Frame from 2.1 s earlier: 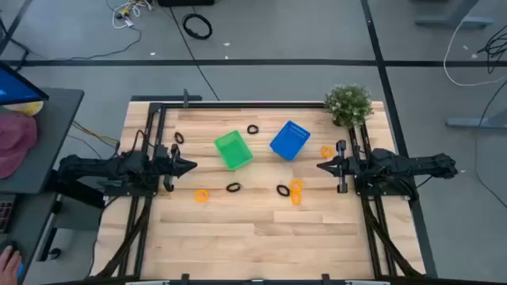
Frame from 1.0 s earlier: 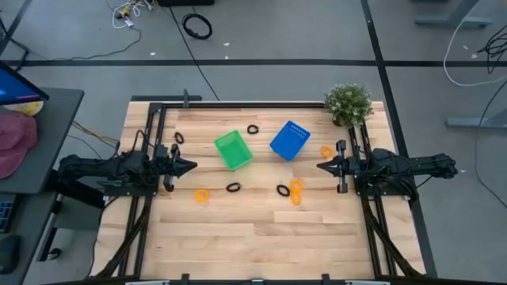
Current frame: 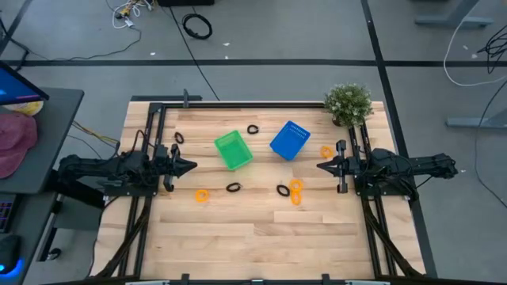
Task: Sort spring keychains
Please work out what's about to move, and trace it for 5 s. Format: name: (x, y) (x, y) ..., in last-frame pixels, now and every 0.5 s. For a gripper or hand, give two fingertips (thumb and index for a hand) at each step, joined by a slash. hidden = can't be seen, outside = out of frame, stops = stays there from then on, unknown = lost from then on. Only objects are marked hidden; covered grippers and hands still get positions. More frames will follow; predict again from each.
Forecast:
robot's left gripper: (198, 165)/(198, 165) (198, 163)/(198, 163) (199, 159)/(199, 159) (201, 161)/(201, 161) (201, 159)/(201, 159) (186, 139)/(186, 139) (169, 96)/(169, 97) (164, 73)/(164, 73) (159, 53)/(170, 56) (168, 87)/(179, 90) (172, 127)/(182, 129)
robot's right gripper: (316, 166)/(316, 166) (316, 166)/(316, 166) (316, 166)/(316, 166) (316, 166)/(316, 166) (325, 159)/(325, 158) (339, 137)/(339, 136) (355, 100)/(355, 99) (343, 101)/(343, 101) (332, 109)/(332, 106) (325, 116)/(326, 110) (314, 122)/(315, 116)

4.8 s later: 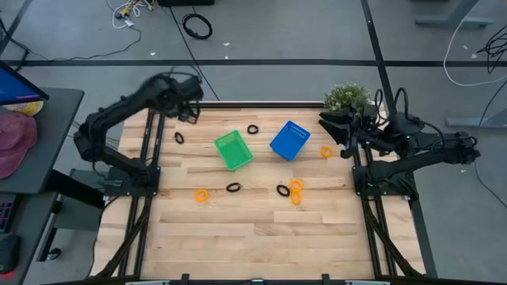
robot's left gripper: (169, 113)/(179, 116) (170, 137)/(179, 137) (172, 138)/(181, 135) (170, 136)/(177, 133) (173, 143)/(179, 139) (175, 139)/(176, 138) (177, 136)/(177, 136) (178, 132)/(180, 132) (177, 139)/(184, 138) (179, 139)/(182, 139) (181, 139)/(182, 139)
robot's right gripper: (318, 121)/(318, 114) (309, 125)/(310, 119) stops

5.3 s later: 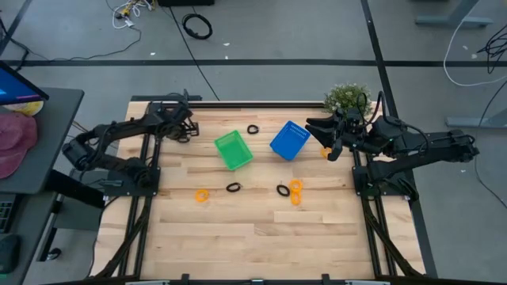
black spring keychain: (183, 139) (191, 117) (188, 118) (197, 116) (223, 108) (236, 107) hidden hidden (235, 147) (232, 148) (230, 149)
robot's left gripper: (183, 134)/(184, 134) (190, 102)/(190, 102) (182, 99)/(182, 99) (192, 105)/(192, 105) (228, 94)/(228, 94) (245, 94)/(245, 94) (236, 102)/(236, 102) (237, 125)/(237, 125) (234, 140)/(234, 140) (229, 145)/(229, 145) (231, 146)/(231, 146)

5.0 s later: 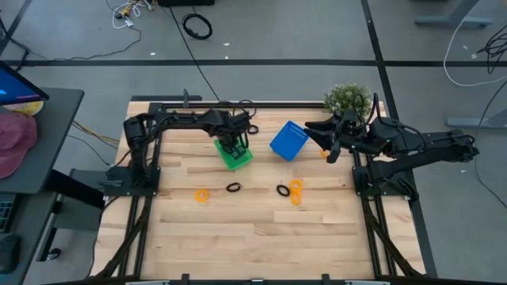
robot's left gripper: (231, 146)/(231, 146) (233, 143)/(233, 143) (234, 143)/(234, 143) (234, 143)/(235, 146) (229, 139)/(234, 146) (237, 120)/(242, 127) (253, 103)/(254, 108) (256, 89)/(257, 90) (264, 82)/(266, 83) (246, 81)/(254, 84) (246, 102)/(255, 105)

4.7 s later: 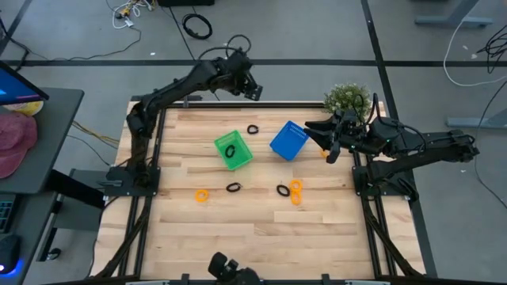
hand on the right: outside outside outside outside outside outside outside (240, 275)/(208, 276) (243, 273)/(211, 275) (244, 271)/(213, 274) (244, 267)/(216, 263)
robot's left gripper: (244, 90)/(253, 93) (244, 112)/(253, 116) (246, 126)/(254, 129) (242, 126)/(251, 128) (245, 128)/(253, 129) (246, 128)/(250, 128) (251, 126)/(251, 126) (249, 123)/(248, 128) (251, 128)/(247, 140) (256, 129)/(252, 139) (251, 126)/(247, 134)

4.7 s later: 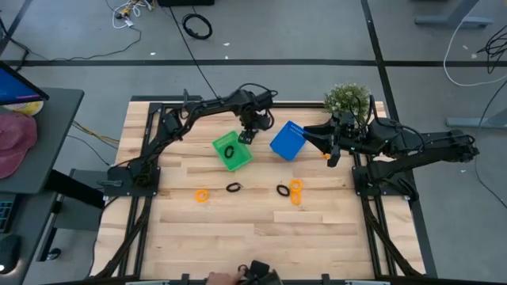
hand on the right: (243, 271)/(212, 273) (245, 264)/(219, 256) (247, 257)/(225, 239) (244, 255)/(226, 236) (246, 257)/(227, 238) (243, 266)/(223, 255) outside outside outside outside outside
robot's left gripper: (254, 128)/(251, 138) (251, 127)/(247, 133) (249, 122)/(244, 126) (250, 125)/(246, 128) (249, 125)/(246, 127) (251, 107)/(251, 107) (268, 93)/(268, 93) (282, 127)/(282, 127) (265, 147)/(265, 147) (248, 169)/(248, 169) (227, 183)/(229, 183)

